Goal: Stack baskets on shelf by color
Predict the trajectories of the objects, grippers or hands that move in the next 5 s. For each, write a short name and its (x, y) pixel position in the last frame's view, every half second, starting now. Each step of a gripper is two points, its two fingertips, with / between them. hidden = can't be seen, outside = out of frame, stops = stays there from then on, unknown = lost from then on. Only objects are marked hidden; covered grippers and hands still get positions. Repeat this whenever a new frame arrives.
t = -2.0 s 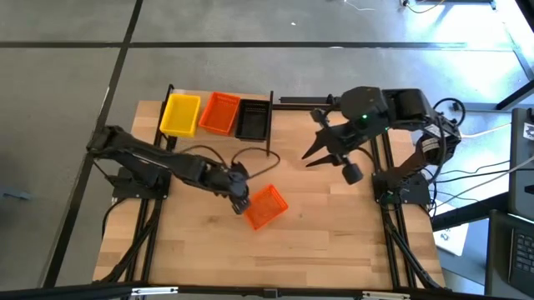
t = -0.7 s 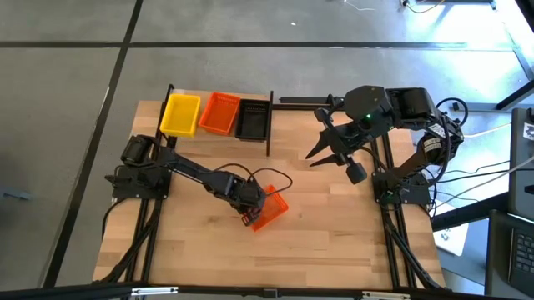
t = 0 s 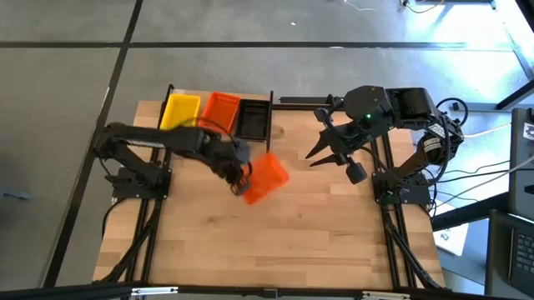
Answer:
orange plastic basket: (264, 178) (232, 116) (222, 99) (225, 106) (223, 110) stops
robot's left gripper: (243, 181)/(243, 181) (209, 125)/(209, 125) (205, 109)/(205, 109) (207, 110)/(207, 110) (206, 112)/(206, 113) (203, 111)/(206, 112) (208, 109)/(211, 110) (208, 107)/(208, 107) (210, 107)/(210, 107) (203, 121)/(203, 121) (184, 136)/(184, 136)
robot's right gripper: (310, 166)/(307, 159) (310, 166)/(306, 160) (310, 166)/(306, 160) (310, 166)/(306, 160) (310, 166)/(306, 160) (310, 166)/(306, 160) (311, 166)/(307, 159) (311, 166)/(307, 159) (312, 166)/(308, 159) (338, 148)/(338, 148) (370, 141)/(370, 141)

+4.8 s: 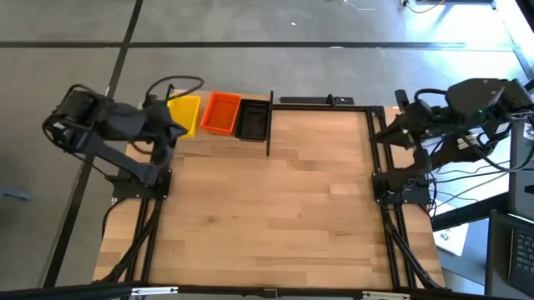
robot's left gripper: (190, 132)/(190, 132) (182, 142)/(182, 142) (173, 145)/(173, 145) (168, 150)/(168, 150) (179, 161)/(179, 161) (197, 176)/(197, 176) (203, 187)/(203, 187) (203, 193)/(203, 193) stops
robot's right gripper: (367, 142)/(367, 141) (368, 146)/(368, 146) (377, 146)/(377, 146) (380, 151)/(380, 151) (365, 158)/(365, 158) (346, 171)/(346, 171) (341, 181)/(341, 181) stops

